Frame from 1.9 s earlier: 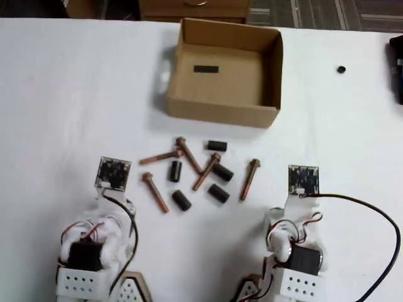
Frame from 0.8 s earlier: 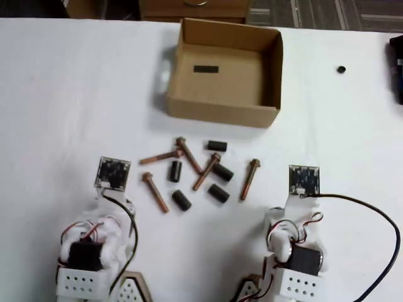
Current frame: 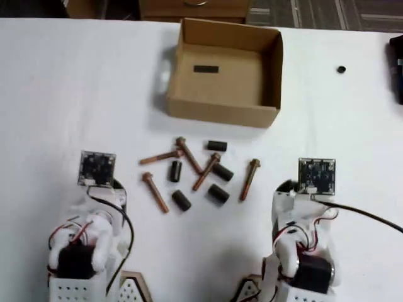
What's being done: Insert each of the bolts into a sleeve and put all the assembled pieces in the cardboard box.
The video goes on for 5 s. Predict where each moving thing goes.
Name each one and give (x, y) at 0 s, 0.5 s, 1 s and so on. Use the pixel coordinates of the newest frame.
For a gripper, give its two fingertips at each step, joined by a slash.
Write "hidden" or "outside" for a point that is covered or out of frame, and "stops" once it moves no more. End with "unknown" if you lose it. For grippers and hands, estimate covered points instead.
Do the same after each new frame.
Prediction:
left gripper: (108, 181)/(115, 181) (105, 167)/(113, 168) (102, 165)/(110, 165) (99, 166)/(108, 166) (99, 166)/(107, 167) (99, 166)/(107, 167) (99, 165)/(106, 168) (105, 161)/(110, 170) (139, 149)/(138, 167) (159, 145)/(158, 159) (162, 147)/(164, 162)
right gripper: (289, 181)/(297, 182) (261, 169)/(271, 167) (225, 166)/(238, 158) (214, 173)/(230, 161) (215, 175)/(228, 163) (216, 177)/(226, 165) (258, 148)/(269, 142) (305, 132)/(318, 130) (331, 179)/(344, 181) (328, 187)/(342, 189) (328, 187)/(342, 189)

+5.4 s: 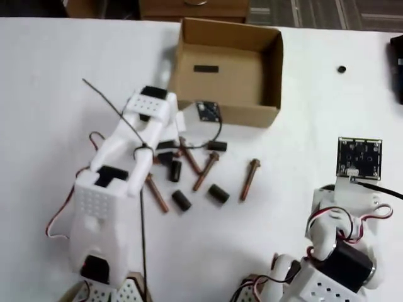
copper bolt: (162, 157) (147, 144) (133, 130) hidden hidden (164, 143) (164, 148) (162, 152) (163, 149) (168, 155) (168, 158)
copper bolt: (190, 155) (188, 151) (187, 147) stops
black sleeve: hidden hidden hidden (227, 149) (208, 163) (193, 174) (184, 181) (179, 186) stops
left gripper: (165, 149)/(168, 165) (149, 136)/(154, 146) (132, 123)/(139, 128) (115, 115)/(124, 116) (143, 127)/(154, 129) (159, 138)/(172, 140) (158, 145)/(171, 146) (156, 148)/(169, 150) (157, 144)/(169, 147) (162, 150)/(174, 153) (162, 153)/(176, 155)
right gripper: (328, 187)/(342, 189) (294, 171)/(308, 171) (260, 156)/(274, 154) (219, 150)/(234, 145) (200, 164)/(214, 158) (185, 176)/(198, 168) (177, 182)/(189, 175) (173, 186)/(184, 181) stops

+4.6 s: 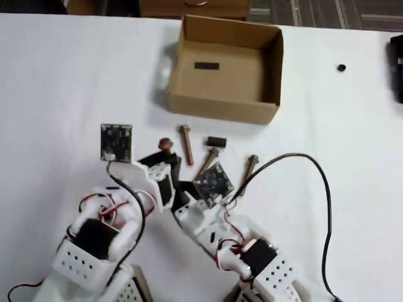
copper bolt: (169, 155) (168, 158) (170, 162) (169, 164) (172, 166) (184, 177) (203, 164) (237, 128) (251, 79) hidden hidden
black sleeve: (179, 186) (179, 186) (179, 186) (179, 186) (179, 186) (187, 179) (203, 166) (236, 126) hidden hidden hidden
left gripper: (162, 150)/(175, 154) (162, 154)/(176, 156) (163, 156)/(181, 157) (165, 159)/(191, 163) (168, 164)/(195, 169) (164, 159)/(188, 164) (128, 120)/(138, 121) (109, 160)/(118, 163) (114, 186)/(122, 188) stops
right gripper: (173, 186)/(184, 181) (172, 187)/(184, 181) (173, 187)/(184, 181) (173, 187)/(185, 181) (173, 187)/(185, 181) (179, 179)/(192, 171) (190, 161)/(207, 154) (223, 122)/(241, 118) (244, 75)/(258, 73) (253, 83)/(266, 81) (243, 94)/(268, 89)

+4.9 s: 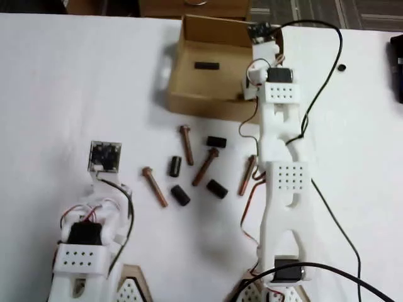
left gripper: (115, 188)/(123, 190) (115, 189)/(123, 191) (115, 189)/(123, 191) (115, 189)/(123, 191) (115, 189)/(123, 191) (115, 189)/(123, 191) (115, 189)/(123, 191) (113, 191)/(124, 192) (111, 192)/(125, 193) (108, 194)/(127, 194) (124, 187)/(144, 182)
right gripper: (241, 96)/(268, 90) (251, 83)/(269, 81) (235, 120)/(253, 113) (219, 157)/(236, 146) (209, 174)/(226, 162) (205, 186)/(220, 174) (209, 192)/(222, 180) (211, 190)/(223, 179) (211, 185)/(222, 173) (212, 179)/(222, 168) (226, 172)/(236, 162)

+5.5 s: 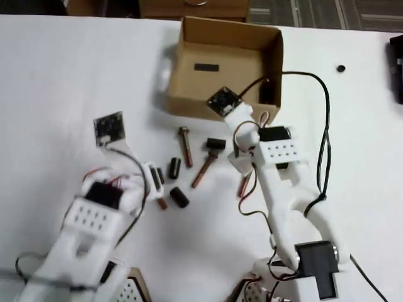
copper bolt: (154, 188) (154, 188) (154, 188) (156, 188) (149, 165) (147, 115) (155, 117) (163, 120) (171, 122) (175, 125) (185, 138)
left gripper: (139, 179)/(161, 171) (143, 183)/(163, 174) (146, 186)/(165, 178) (151, 187)/(159, 183) (144, 165)/(152, 161) (142, 114)/(151, 111) (150, 117)/(160, 114) (158, 119)/(168, 117) (166, 122)/(176, 120) (170, 125)/(180, 123) (181, 138)/(191, 135)
right gripper: (241, 165)/(251, 156) (241, 167)/(252, 158) (241, 169)/(252, 160) (241, 169)/(252, 160) (241, 168)/(252, 159) (234, 162)/(246, 154) (216, 161)/(228, 152) (198, 160)/(210, 151) (180, 159)/(192, 150) (180, 159)/(192, 150) (186, 160)/(198, 151)

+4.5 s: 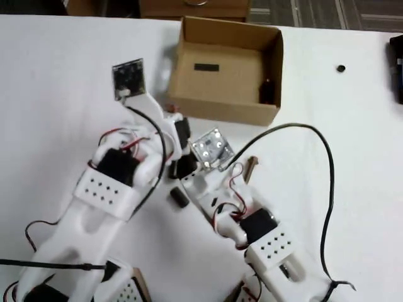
copper bolt: (175, 125) (185, 138) (191, 147) hidden (207, 156) (213, 162) (235, 141) (254, 98) hidden hidden hidden
black sleeve: (188, 156) hidden hidden hidden (206, 155) (212, 162) hidden hidden hidden hidden (252, 95)
left gripper: (170, 125)/(180, 123) (181, 138)/(191, 135) (186, 146)/(206, 141) (169, 132)/(214, 117) (135, 111)/(159, 93) (129, 162)/(140, 164) (130, 186)/(139, 188) (130, 197)/(138, 199) stops
right gripper: (180, 159)/(192, 150) (186, 160)/(198, 151) (190, 159)/(203, 151) (191, 157)/(205, 151) (195, 154)/(210, 149) (201, 162)/(216, 155) (226, 142)/(240, 137) (246, 99)/(260, 96) (249, 85)/(262, 82) (243, 93)/(260, 89) (243, 83)/(262, 77)

